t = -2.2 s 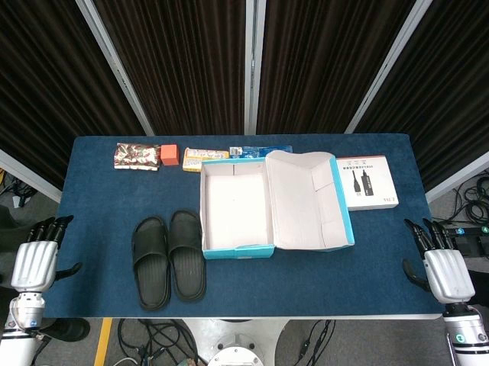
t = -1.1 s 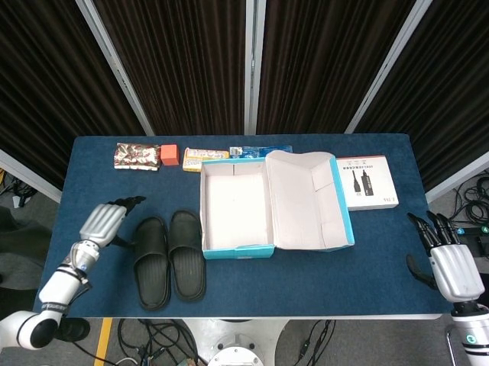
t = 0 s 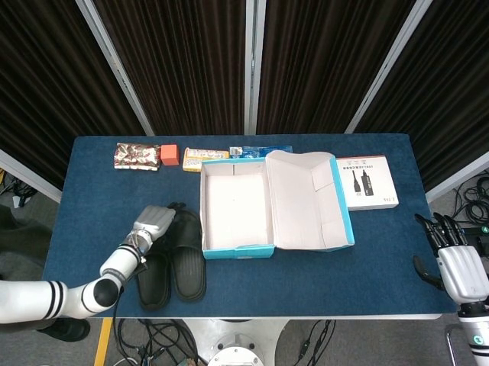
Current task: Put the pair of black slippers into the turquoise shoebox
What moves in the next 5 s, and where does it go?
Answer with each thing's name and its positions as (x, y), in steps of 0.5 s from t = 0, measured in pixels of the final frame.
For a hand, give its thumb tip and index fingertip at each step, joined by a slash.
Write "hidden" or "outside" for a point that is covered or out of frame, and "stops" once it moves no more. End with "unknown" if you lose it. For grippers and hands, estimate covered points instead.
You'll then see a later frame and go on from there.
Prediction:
black slipper: (187, 255) (187, 254) (186, 251) (184, 242) (177, 226) (182, 204) (209, 193) (250, 194) (258, 195) (254, 200) (254, 203)
left robot hand: (170, 241)/(185, 205) (172, 241)/(183, 207) (172, 240)/(181, 211) (168, 235)/(176, 206) (162, 226)/(163, 194) (165, 208)/(159, 173) (189, 196)/(183, 159) (230, 194)/(226, 159) (240, 195)/(237, 163) (238, 201)/(235, 169) (238, 206)/(235, 174)
right robot hand: (414, 257)/(416, 215) (416, 257)/(417, 216) (418, 258)/(419, 216) (418, 257)/(419, 216) (417, 257)/(418, 216) (418, 254)/(419, 212) (420, 250)/(421, 207) (423, 247)/(425, 204) (426, 249)/(429, 206) stops

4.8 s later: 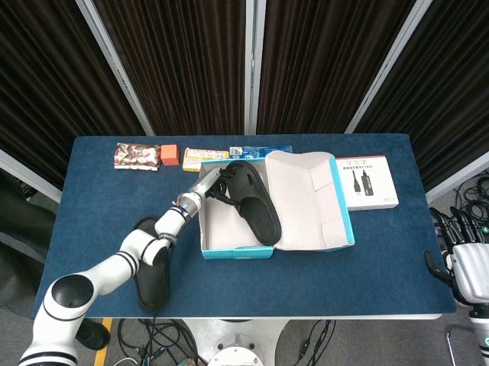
black slipper: (151, 262) (151, 262) (151, 262) (151, 262) (151, 262) (151, 262) (151, 262) (151, 262) (152, 263) (152, 267) (148, 244)
left robot hand: (238, 204)/(235, 172) (238, 210)/(237, 178) (239, 211)/(241, 171) (239, 209)/(246, 163) (215, 214)/(226, 165) (155, 232)/(167, 180) (129, 255)/(142, 206) (134, 259)/(145, 220) (137, 262)/(151, 226) (138, 259)/(145, 230) (138, 240)/(137, 204)
right robot hand: (426, 252)/(430, 209) (426, 252)/(429, 209) (427, 252)/(431, 209) (427, 252)/(431, 209) (425, 252)/(428, 209) (421, 251)/(423, 208) (416, 249)/(417, 207) (416, 249)/(418, 207) stops

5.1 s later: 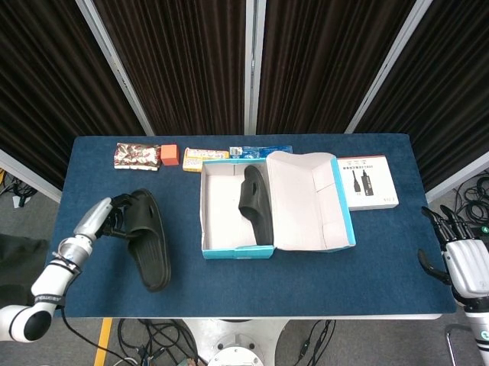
black slipper: (147, 239) (181, 211) (216, 196) (223, 196) (225, 202) (225, 206) (224, 208) (224, 205) stops
left robot hand: (138, 236)/(135, 199) (169, 206)/(171, 170) (204, 190)/(206, 158) (211, 192)/(211, 161) (213, 200)/(211, 167) (213, 206)/(212, 173) (213, 210)/(212, 176) (216, 212)/(221, 168) (216, 208)/(219, 160) (215, 205)/(219, 167) (222, 212)/(229, 184)

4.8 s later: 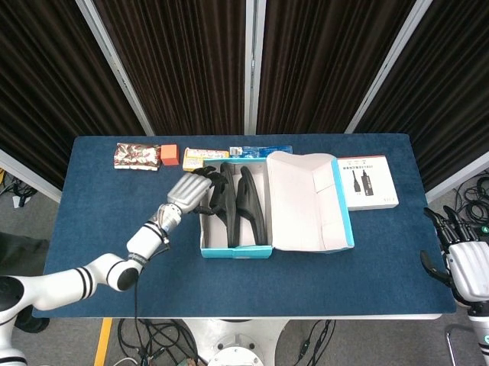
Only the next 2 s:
left robot hand: (219, 210)/(227, 180) (228, 217)/(232, 191) (222, 211)/(228, 182) (169, 201)/(169, 168) (108, 223)/(103, 189)

